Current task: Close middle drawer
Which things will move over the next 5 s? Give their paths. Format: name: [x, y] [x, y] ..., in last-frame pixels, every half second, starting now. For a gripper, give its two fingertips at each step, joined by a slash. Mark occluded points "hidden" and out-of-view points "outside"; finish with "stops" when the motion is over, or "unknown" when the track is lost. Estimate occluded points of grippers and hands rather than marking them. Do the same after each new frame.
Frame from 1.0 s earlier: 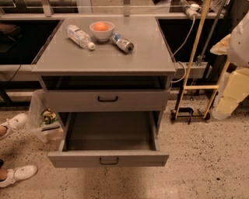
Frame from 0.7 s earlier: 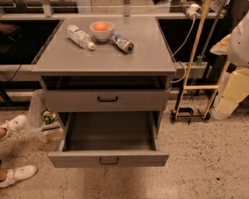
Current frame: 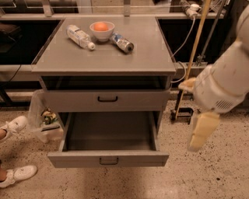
gray drawer with black handle: [110, 138] [110, 138] [110, 138] [110, 138] [110, 138] [110, 138] [110, 138] [110, 123] [110, 117] [111, 115] [111, 112]
robot gripper with yellow fingers: [179, 86]/[193, 150] [164, 119]/[172, 171] [160, 136]/[166, 183] [162, 145]/[166, 191] [163, 153]/[167, 197] [153, 157]/[155, 197] [144, 158]/[146, 196] [143, 151]/[139, 184] [142, 148]/[137, 179] [137, 137]/[131, 165] [135, 123]/[126, 149]

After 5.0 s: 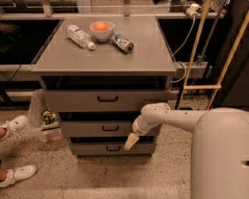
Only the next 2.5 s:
robot gripper with yellow fingers: [135, 123]/[126, 149] [134, 124]/[126, 150] [138, 121]/[129, 149] [142, 112]/[131, 145] [152, 115]/[140, 157] [162, 123]/[150, 170]

